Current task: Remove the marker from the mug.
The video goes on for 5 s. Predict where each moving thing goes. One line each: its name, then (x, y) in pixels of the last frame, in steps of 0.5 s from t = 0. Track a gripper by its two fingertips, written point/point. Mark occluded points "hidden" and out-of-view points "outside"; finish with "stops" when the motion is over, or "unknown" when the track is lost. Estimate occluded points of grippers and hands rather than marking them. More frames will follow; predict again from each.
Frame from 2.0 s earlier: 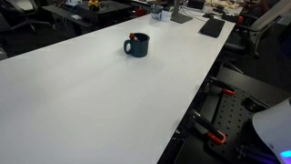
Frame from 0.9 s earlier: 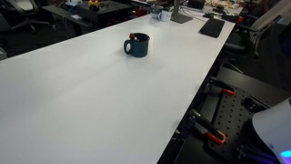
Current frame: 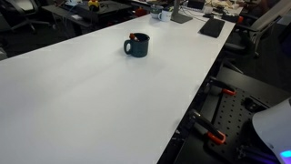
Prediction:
gripper: outside outside (145, 6)/(122, 3) (145, 7)/(122, 5) (140, 18)/(118, 19) (134, 22)/(114, 25) (136, 23)/(115, 26) (139, 27)/(120, 30) (140, 29)/(122, 32) (141, 32)/(124, 35) (142, 31)/(125, 34)

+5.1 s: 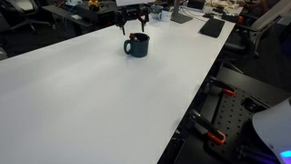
marker with orange-brown cap: (138, 43) (138, 43) (138, 43) (138, 43) (138, 42) (136, 35) (131, 23) (127, 12) (132, 9) (139, 11) (142, 22)
gripper: (142, 31)/(125, 34) (142, 31)/(125, 34) (142, 32)/(124, 35) (138, 35)/(128, 36) (136, 34)/(132, 35) (136, 34)/(132, 35) (132, 21)/(127, 21) (129, 0)/(124, 0) outside outside (145, 14)/(141, 14)

